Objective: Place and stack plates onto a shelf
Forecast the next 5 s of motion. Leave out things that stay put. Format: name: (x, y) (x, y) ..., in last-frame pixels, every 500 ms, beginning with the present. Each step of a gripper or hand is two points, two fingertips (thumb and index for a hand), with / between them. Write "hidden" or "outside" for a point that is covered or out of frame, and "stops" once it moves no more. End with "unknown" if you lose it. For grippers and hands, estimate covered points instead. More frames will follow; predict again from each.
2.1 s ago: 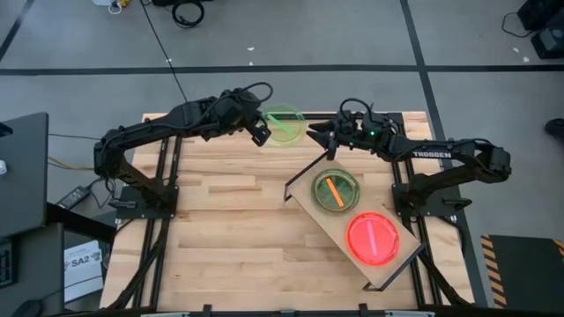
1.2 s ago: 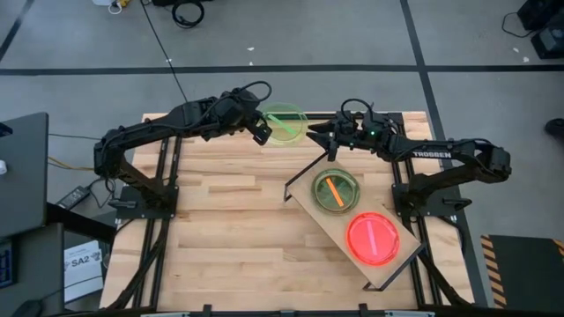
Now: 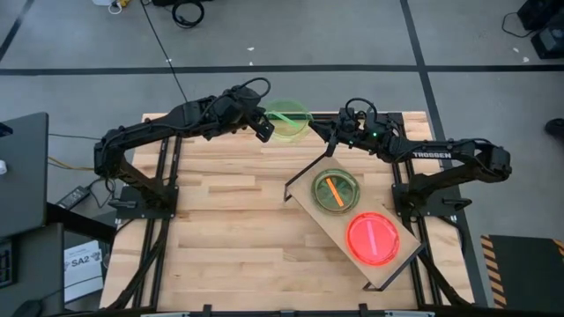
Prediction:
translucent light green plate with green tape: (288, 121) (288, 122) (287, 124) (295, 127) (314, 153) (336, 194) (356, 227) (362, 231) (369, 235) (375, 238) (374, 239)
robot's left gripper: (264, 109)/(264, 110) (267, 112)/(270, 115) (266, 110)/(271, 117) (244, 119)/(249, 126) (251, 152)/(254, 160) (259, 166)/(261, 174) stops
robot's right gripper: (309, 123)/(309, 122) (309, 122)/(309, 122) (309, 122)/(309, 122) (313, 122)/(313, 122) (330, 136)/(330, 136) (352, 185)/(352, 185) (368, 213)/(368, 213) (388, 205)/(388, 204) (388, 216)/(388, 215) (389, 219)/(389, 219) (388, 220)/(389, 218)

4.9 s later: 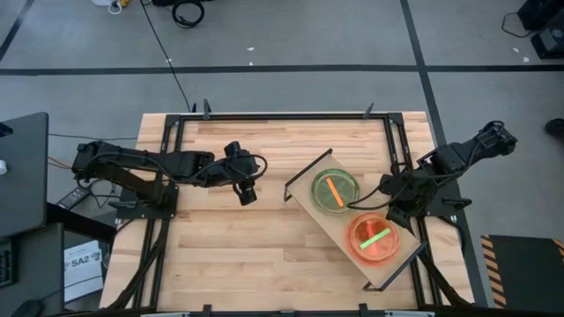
robot's left gripper: (260, 166)/(263, 174) (260, 166)/(263, 174) (260, 166)/(263, 174) (260, 166)/(263, 174) (264, 166)/(267, 173) (281, 162)/(282, 171) (254, 154)/(256, 163) (216, 159)/(217, 169) (205, 164)/(205, 173) (203, 167)/(203, 176) (209, 171)/(210, 179)
robot's right gripper: (389, 220)/(389, 219) (388, 221)/(389, 217) (388, 222)/(389, 217) (387, 224)/(390, 215) (381, 217)/(382, 208) (352, 199)/(352, 193) (360, 171)/(358, 164) (393, 156)/(390, 149) (402, 155)/(399, 147) (395, 161)/(393, 154) (395, 168)/(392, 162)

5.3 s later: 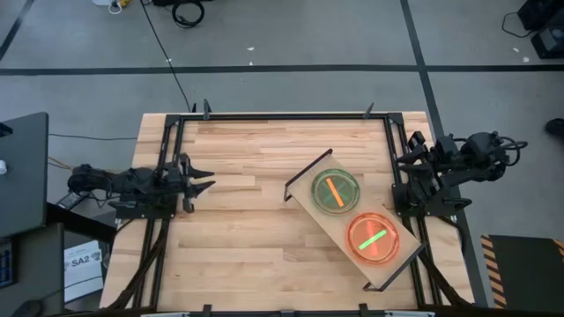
robot's right gripper: (398, 167)/(395, 161) (397, 166)/(394, 159) (382, 177)/(379, 170) (373, 176)/(372, 170) (361, 178)/(360, 171) (356, 166)/(358, 160) stops

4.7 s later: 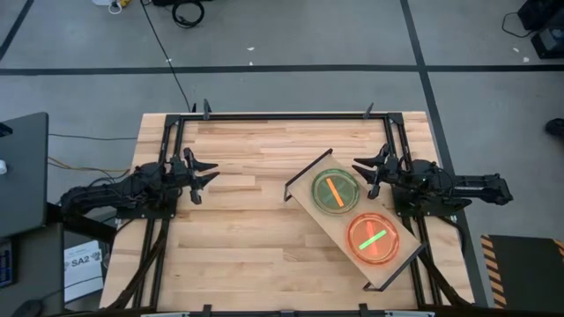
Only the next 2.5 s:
human hand: outside outside outside (4, 315)/(14, 301) (8, 315)/(22, 302) (12, 315)/(26, 306)

